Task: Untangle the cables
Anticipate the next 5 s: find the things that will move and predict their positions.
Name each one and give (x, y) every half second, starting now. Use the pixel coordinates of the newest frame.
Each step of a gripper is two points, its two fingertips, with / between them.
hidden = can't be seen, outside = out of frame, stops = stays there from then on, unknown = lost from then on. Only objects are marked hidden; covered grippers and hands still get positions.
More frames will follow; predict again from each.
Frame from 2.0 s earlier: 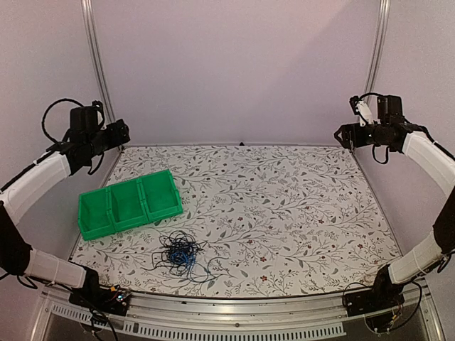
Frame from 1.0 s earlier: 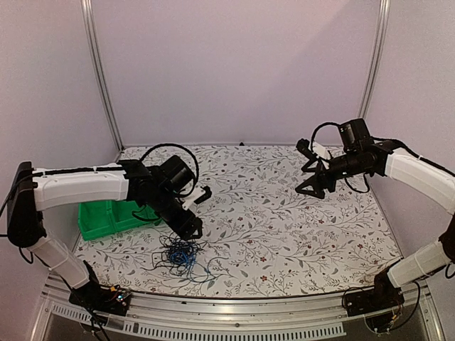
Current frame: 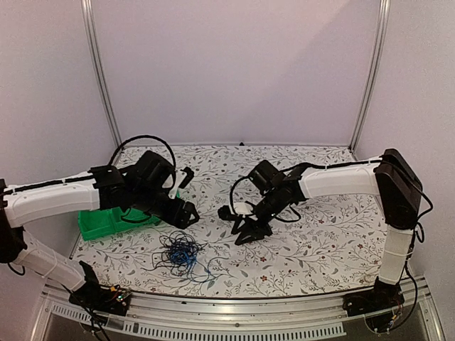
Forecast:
light blue cable: (197, 268) (197, 268) (196, 267) (212, 214) (218, 203) (214, 189) (198, 168) (187, 131) (157, 87) (168, 113) (169, 140)
light blue cable: (185, 258) (185, 258) (185, 258) (185, 258) (185, 258) (186, 257) (188, 249) (191, 234) (203, 233) (212, 234) (213, 234)
dark blue cable: (181, 252) (181, 252) (181, 252) (182, 251) (182, 251) (182, 251) (184, 246) (188, 236) (197, 233) (203, 232) (203, 232)
tangle of black cables: (178, 253) (178, 253) (178, 253) (179, 251) (179, 251) (179, 251) (180, 248) (183, 241) (191, 238) (197, 237) (197, 237)
robot's left gripper: (178, 211)/(198, 220) (144, 189)/(162, 186) (149, 187)/(166, 188) (197, 174)/(209, 182) (229, 171)/(237, 178) (239, 164)/(239, 164) (211, 111)/(211, 111) (189, 48)/(189, 47) outside (161, 36)/(161, 36) (157, 98)/(157, 98)
robot's right gripper: (237, 244)/(234, 233) (230, 261)/(226, 252) (224, 256)/(223, 256) (233, 150)/(233, 150) (244, 131)/(244, 130) (258, 124)/(261, 115) (231, 161)/(237, 145) (190, 208)/(193, 200) (187, 221)/(190, 218) (218, 204)/(223, 191) (270, 168)/(275, 153)

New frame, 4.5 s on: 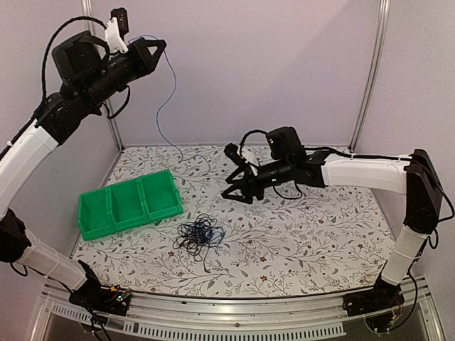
light blue cable: (171, 120) (169, 141) (167, 162) (164, 183) (163, 188) (162, 193) (162, 195) stops
robot's left gripper: (162, 43)/(162, 43) (156, 100)/(156, 100) (150, 119)/(150, 119) (167, 143)/(167, 143) (173, 163)/(173, 163) (163, 182)/(163, 182) (170, 187)/(172, 186) (156, 168)/(166, 167) (195, 156)/(203, 159) (177, 194)/(186, 195) (157, 189)/(167, 187)
robot's right gripper: (222, 198)/(226, 184) (272, 167)/(278, 153) (283, 179)/(289, 164) (284, 185)/(290, 170) (286, 190)/(291, 175) (288, 192)/(293, 177) (288, 192)/(293, 177) (288, 193)/(293, 178) (272, 183)/(273, 177) (232, 213)/(232, 207) (219, 231)/(218, 223)

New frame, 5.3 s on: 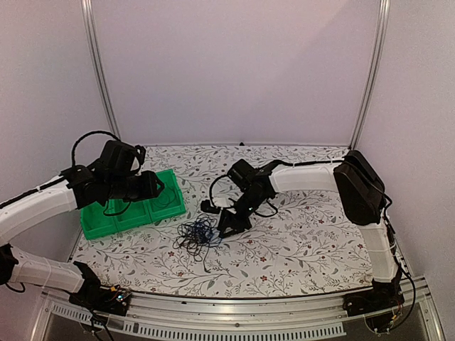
light blue cable: (213, 234) (212, 231) (222, 179) (231, 151) (244, 147) (250, 148) (252, 148) (252, 148) (252, 149) (253, 150) (249, 143)
robot's left gripper: (153, 189)/(163, 186) (160, 185)/(170, 184) (199, 160)/(207, 163) (234, 158)/(239, 163) (231, 160)/(234, 162) (229, 149)/(235, 151) (237, 159)/(239, 159) (237, 152)/(241, 154) (222, 135)/(232, 138) (242, 137)/(247, 142) (233, 132)/(233, 132)
robot's right gripper: (220, 238)/(219, 231) (219, 233)/(219, 233) (233, 159)/(233, 159) (239, 138)/(239, 138) (260, 133)/(260, 133) (262, 135)/(262, 135) (263, 133)/(263, 133) (263, 136)/(263, 136) (263, 137)/(264, 137) (263, 136)/(263, 136) (269, 127)/(269, 127)

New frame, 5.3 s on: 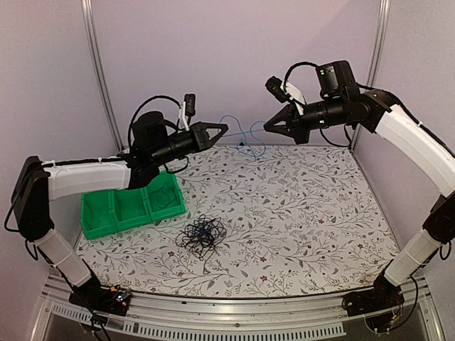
light blue cable: (246, 137) (206, 131) (183, 141) (172, 156) (164, 161) (165, 181) (164, 193) stops
robot's left gripper: (223, 127)/(223, 127) (176, 100)/(176, 100) (167, 124)/(167, 124) (156, 146)/(157, 146) (156, 138)/(156, 138) (156, 164)/(156, 164) (162, 186)/(162, 186) (152, 179)/(153, 179) (162, 185)/(163, 185) (154, 164)/(164, 164) (192, 173)/(199, 176)
robot's right gripper: (268, 126)/(269, 126) (281, 132)/(284, 126) (286, 179)/(289, 173) (286, 178)/(288, 171) (286, 182)/(289, 176) (287, 185)/(289, 178) (288, 189)/(290, 182) (288, 190)/(290, 184) (288, 191)/(290, 185) (287, 182)/(290, 175) (273, 175)/(275, 168)

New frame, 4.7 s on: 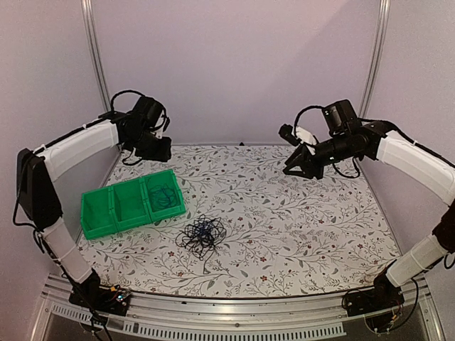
dark blue cable: (204, 230) (204, 230) (204, 230) (211, 219) (225, 198) (227, 192) (228, 190) (232, 183) (234, 177) (235, 175) (245, 164)
tangle of black cables: (201, 237) (201, 237) (201, 237) (203, 236) (208, 234) (210, 234) (210, 234) (210, 234) (212, 234) (213, 234) (215, 231)
robot's left gripper: (161, 157)/(171, 158) (193, 192)/(200, 195) (190, 222)/(199, 221) (200, 221)/(201, 221) (230, 155)/(230, 155) (234, 139)/(234, 139) (235, 140)/(235, 140) (211, 181)/(219, 186) (208, 195)/(216, 203) (231, 207)/(232, 208) (230, 190)/(230, 190)
robot's right gripper: (284, 172)/(287, 165) (262, 186)/(263, 180) (256, 193)/(256, 186) (259, 198)/(259, 192) (263, 151)/(265, 141) (262, 152)/(263, 134) (256, 154)/(257, 149) (267, 127)/(267, 126) (270, 95)/(270, 94) (269, 99)/(269, 99) (313, 65)/(313, 65)

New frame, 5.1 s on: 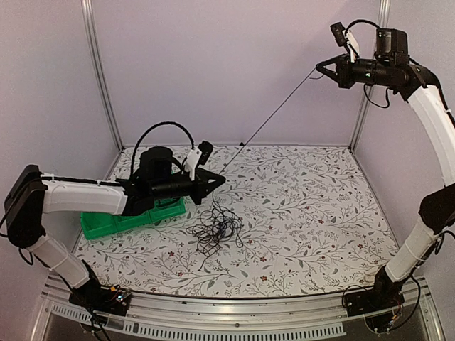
dark blue cable: (248, 160) (241, 133) (224, 155) (223, 143) (217, 133) (212, 118) (220, 117) (222, 110) (216, 105) (213, 98) (217, 95)
tangle of black cables: (215, 229) (213, 200) (231, 195) (235, 191) (229, 194) (228, 195) (249, 202) (257, 203) (252, 201) stops
robot's left gripper: (223, 179)/(223, 180) (226, 128)/(226, 128) (232, 108)/(232, 108) (236, 100)/(236, 100) (235, 88)/(235, 88) (231, 69)/(231, 69) (233, 53)/(233, 53) (229, 28)/(229, 28) (228, 23)/(228, 23) (233, 22)/(233, 22) outside
robot's right gripper: (319, 67)/(319, 67) (317, 106)/(324, 99) (300, 136)/(302, 127) (269, 158)/(272, 142) (236, 161)/(239, 152) (232, 171)/(232, 171) (258, 178)/(258, 178) (280, 200)/(284, 196) (281, 177)/(287, 165) (241, 158)/(244, 150) (247, 189)/(249, 186)

